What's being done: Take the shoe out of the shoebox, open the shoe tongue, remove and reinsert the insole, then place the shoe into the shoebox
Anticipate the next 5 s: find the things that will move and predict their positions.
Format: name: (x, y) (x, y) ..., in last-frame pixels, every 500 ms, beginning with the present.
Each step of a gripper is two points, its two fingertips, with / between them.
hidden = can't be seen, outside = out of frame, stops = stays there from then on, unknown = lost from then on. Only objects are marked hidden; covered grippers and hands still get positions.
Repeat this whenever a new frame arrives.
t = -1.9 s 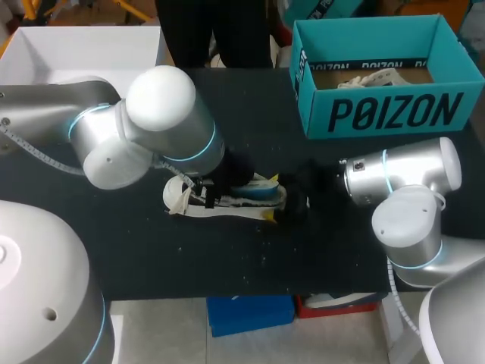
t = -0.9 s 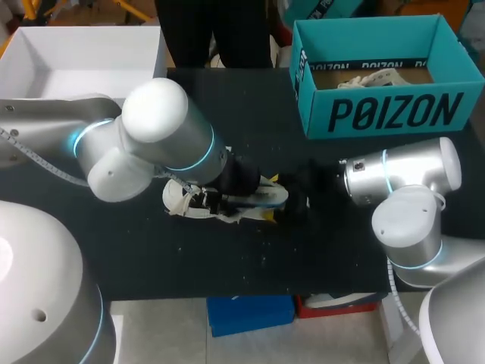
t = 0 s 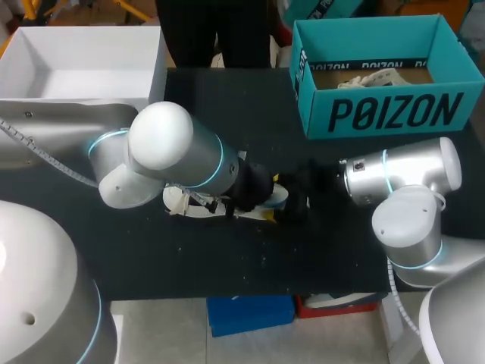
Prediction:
blue and white insole: (233, 195) (234, 194) (235, 193) (241, 188) (258, 176) (274, 161) (261, 158) (262, 132) (263, 107) (266, 94) (269, 89)
robot's left gripper: (257, 189)/(254, 205) (265, 188)/(263, 203) (270, 191)/(268, 202) (270, 194)/(270, 197) (278, 168)/(278, 171) (291, 146)/(291, 149) (273, 142)/(273, 145) (265, 98)/(265, 100) (251, 58)/(250, 60) (245, 36)/(243, 38) (248, 34)/(246, 36)

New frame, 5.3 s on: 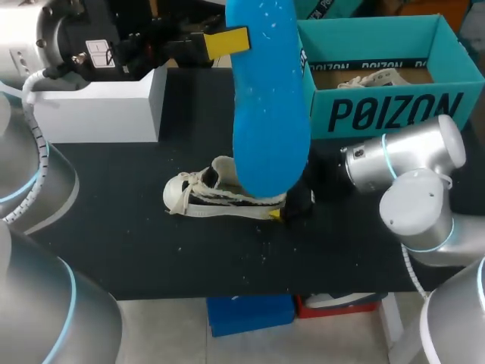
robot's right gripper: (267, 216)/(269, 185) (276, 205)/(276, 174) (272, 207)/(270, 176) (271, 209)/(268, 178) (271, 210)/(269, 180) (265, 206)/(266, 175) (265, 207)/(267, 176) (264, 207)/(267, 176) (263, 209)/(267, 179) (267, 209)/(269, 179) (272, 202)/(273, 172)

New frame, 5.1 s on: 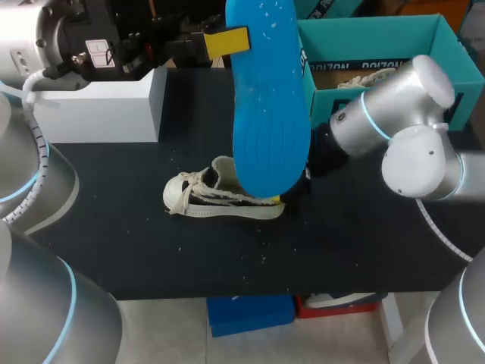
black and white sneaker: (225, 193) (225, 193) (225, 193) (225, 193) (226, 192) (240, 166) (244, 159) (244, 158) (244, 156) (246, 159) (248, 161)
robot's right gripper: (271, 201)/(271, 171) (259, 193)/(257, 163) (244, 190)/(243, 160) (238, 190)/(240, 167) (238, 180)/(238, 179) (250, 164)/(250, 164) (269, 126)/(270, 126) (265, 130)/(265, 130) (257, 150)/(257, 150) (261, 163)/(262, 163) (245, 143)/(272, 150)

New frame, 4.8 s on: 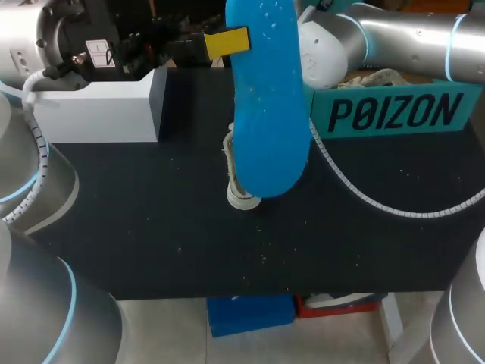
blue and white insole: (269, 89) (269, 89) (269, 89) (269, 89) (271, 90) (279, 104) (287, 146) (284, 161) (267, 189) (254, 181) (244, 177)
robot's left gripper: (248, 34)/(246, 36) (248, 34)/(246, 36) (248, 34)/(246, 36) (248, 34)/(246, 36) (248, 34)/(246, 36) (264, 69)/(263, 72) (279, 131)/(278, 135) (279, 138)/(278, 142) (255, 194)/(254, 198) (242, 202)/(241, 204) (239, 207)/(238, 209)
robot's right gripper: (252, 155)/(267, 158) (245, 128)/(280, 139) (257, 123)/(289, 142) (264, 103)/(288, 130) (267, 94)/(280, 125) (271, 94)/(276, 126) stops

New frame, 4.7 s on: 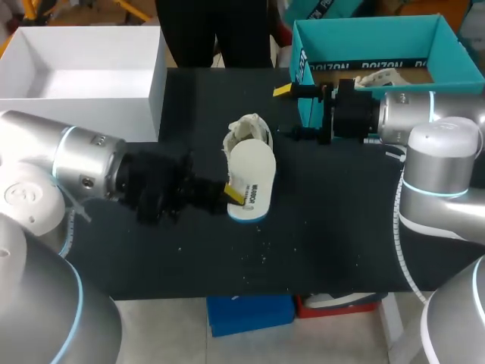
blue and white insole: (251, 180) (239, 175) (237, 155) (242, 138) stops
robot's left gripper: (243, 202)/(242, 205) (231, 210)/(231, 211) (229, 190)/(229, 191) (235, 165)/(234, 167) (234, 164)/(234, 165) (234, 164)/(234, 165) (234, 164)/(234, 165) (234, 164)/(234, 165) (229, 157)/(226, 167) (226, 131)/(206, 150) (236, 121)/(202, 135)
robot's right gripper: (273, 95)/(275, 126) (273, 96)/(275, 127) (273, 96)/(275, 127) (273, 96)/(275, 127) (262, 103)/(263, 133) (247, 123)/(248, 135) (245, 125)/(246, 135) (243, 126)/(244, 127) stops

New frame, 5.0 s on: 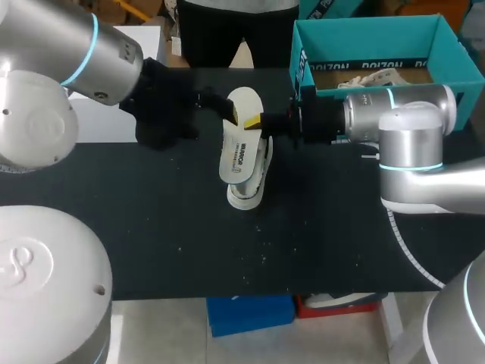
robot's left gripper: (236, 121)/(202, 135) (247, 129)/(206, 138) (253, 138)/(208, 141) (256, 140)/(211, 138) (259, 113)/(216, 112) (264, 88)/(223, 88) (271, 85)/(230, 86) (263, 119)/(219, 118) (254, 137)/(209, 141) (238, 127)/(197, 141) (228, 131)/(194, 150)

